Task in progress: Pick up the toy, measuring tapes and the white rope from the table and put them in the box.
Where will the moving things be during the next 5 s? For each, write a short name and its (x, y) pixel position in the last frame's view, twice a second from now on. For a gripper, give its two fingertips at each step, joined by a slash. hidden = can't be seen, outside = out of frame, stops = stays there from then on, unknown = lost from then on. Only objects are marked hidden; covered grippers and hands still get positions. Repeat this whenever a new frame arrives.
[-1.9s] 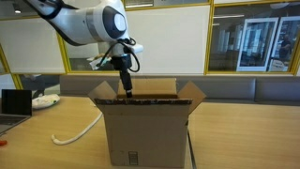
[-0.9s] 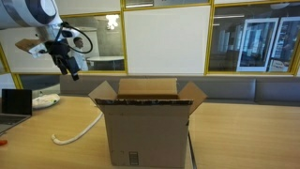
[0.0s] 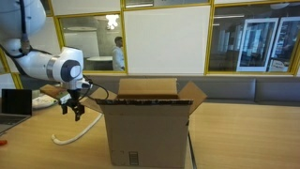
white rope: (82, 131) (82, 131) (82, 131) (82, 131) (82, 131) (82, 131) (82, 131) (82, 131) (82, 131) (82, 130) (84, 123)
gripper: (78, 120)/(66, 114) (80, 131)/(69, 126) (85, 131)/(76, 127) (86, 135)/(78, 131) (87, 136)/(79, 132) (89, 133)/(81, 129) (89, 132)/(81, 128) (88, 133)/(81, 128) (86, 134)/(83, 131) (85, 133)/(84, 132) (86, 122)/(85, 121)

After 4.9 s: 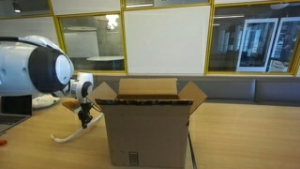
white rope: (82, 127) (87, 109) (91, 90) (101, 59) (117, 39) (139, 48) (135, 86) (133, 112) hidden hidden hidden
gripper: (86, 128)/(85, 127) (85, 103)/(84, 103) (88, 76)/(86, 76) (93, 41)/(92, 41) (112, 10)/(110, 10) (134, 21)/(133, 21) (135, 61)/(134, 61) (135, 92)/(134, 91) (139, 108)/(136, 104) (143, 100)/(136, 94) (138, 76)/(130, 72)

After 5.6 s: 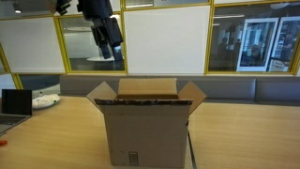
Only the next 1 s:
gripper: (120, 60)/(109, 59) (117, 68)/(95, 68) (103, 74)/(72, 74)

